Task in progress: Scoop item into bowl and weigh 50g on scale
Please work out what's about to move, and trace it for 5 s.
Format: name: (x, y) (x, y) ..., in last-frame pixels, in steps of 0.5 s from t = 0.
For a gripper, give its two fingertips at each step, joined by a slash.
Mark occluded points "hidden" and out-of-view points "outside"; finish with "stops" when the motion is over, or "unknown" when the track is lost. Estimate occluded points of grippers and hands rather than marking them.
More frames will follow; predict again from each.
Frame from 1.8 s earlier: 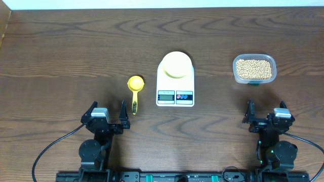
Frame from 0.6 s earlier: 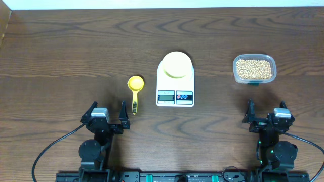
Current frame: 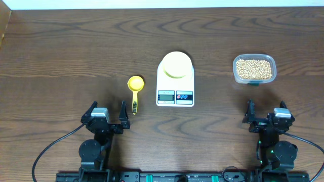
robot's left gripper: (98, 102)/(124, 103) (98, 102)/(124, 103) (98, 102)/(124, 103) (98, 102)/(125, 103) (96, 92)/(123, 93) (95, 81)/(123, 84) (102, 79)/(127, 82) (107, 83)/(130, 85) (110, 80)/(133, 83) (112, 81)/(134, 84) (113, 78)/(134, 80)

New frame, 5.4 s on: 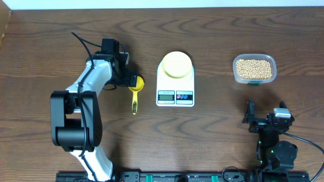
yellow measuring scoop: (136, 90) (136, 90) (136, 90) (136, 89) (136, 88) (136, 87) (134, 83) (132, 81) (132, 78) (139, 72) (143, 62)
robot's left gripper: (113, 79)/(134, 81) (113, 80)/(135, 82) (114, 80)/(134, 82) (118, 80)/(130, 82) (121, 81)/(127, 81) (124, 81)/(124, 81) (123, 80)/(124, 80) (116, 73)/(117, 73) (115, 72)/(115, 72) (127, 68)/(127, 68) (129, 63)/(130, 63)
robot's right gripper: (250, 100)/(279, 102) (250, 100)/(279, 102) (250, 100)/(279, 102) (250, 100)/(279, 102) (250, 100)/(279, 102) (250, 100)/(279, 102) (250, 100)/(279, 102) (250, 100)/(279, 102) (252, 98)/(282, 100) (246, 97)/(274, 98) (235, 77)/(256, 77)

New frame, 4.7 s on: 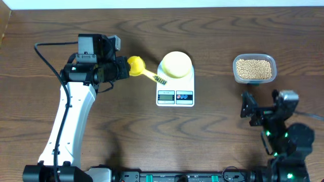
yellow measuring scoop: (141, 69) (144, 58) (163, 59) (170, 61) (178, 62) (184, 64) (188, 66) (188, 66) (190, 66) (192, 67) (192, 68)
robot's left gripper: (128, 66)/(129, 66) (132, 63)/(133, 62) (149, 63)/(150, 63) (164, 67)/(164, 66) (169, 68)/(169, 68) (170, 69)/(171, 69) (174, 71)/(175, 71) (175, 72)/(176, 71) (180, 75)/(180, 74) stops
robot's right gripper: (244, 91)/(270, 91) (225, 67)/(241, 65) (221, 64)/(227, 70) (205, 72)/(212, 76) (202, 68)/(212, 72) (199, 62)/(208, 66) (200, 59)/(208, 64) (197, 59)/(205, 63) (197, 58)/(204, 62) (198, 59)/(203, 62) (198, 60)/(201, 62)

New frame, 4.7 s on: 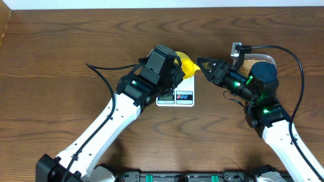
yellow measuring scoop: (192, 68) (192, 68) (192, 68) (193, 68) (196, 70) (203, 69) (213, 68) (247, 63) (258, 62) (259, 62) (260, 62)
robot's left gripper: (181, 74)/(181, 73) (180, 74)/(181, 73) (180, 74)/(181, 73) (180, 74)/(181, 73) (172, 82)/(190, 65) (158, 82)/(179, 70) (148, 84)/(172, 84) (150, 85)/(172, 87) (142, 84)/(167, 94) (149, 81)/(172, 93) (153, 80)/(175, 90)
robot's right gripper: (198, 60)/(202, 62) (198, 61)/(201, 62) (199, 61)/(200, 62) (199, 62)/(199, 62) (200, 63)/(200, 63) (208, 63)/(208, 63) (216, 60)/(216, 60) (247, 54)/(247, 54) (259, 53)/(259, 53) (264, 53)/(264, 53) (264, 52)/(264, 52)

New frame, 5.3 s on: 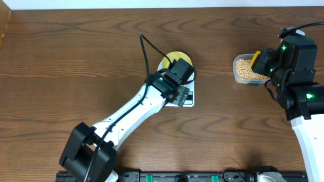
yellow measuring scoop: (261, 62) (261, 62) (260, 63) (260, 64) (260, 65) (260, 65) (260, 65) (260, 65) (260, 67) stops
robot's left gripper: (157, 83)/(179, 94) (156, 83)/(179, 92) (156, 86)/(179, 93) (155, 89)/(178, 96) (157, 90)/(178, 97) stops

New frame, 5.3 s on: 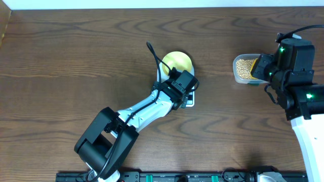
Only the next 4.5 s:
robot's left gripper: (158, 89)/(179, 96) (158, 89)/(179, 96) (158, 89)/(179, 96) (158, 89)/(179, 96) (158, 89)/(179, 96) (158, 89)/(179, 96) (157, 89)/(178, 97) (156, 86)/(178, 94) (158, 85)/(182, 93) (142, 80)/(166, 87)

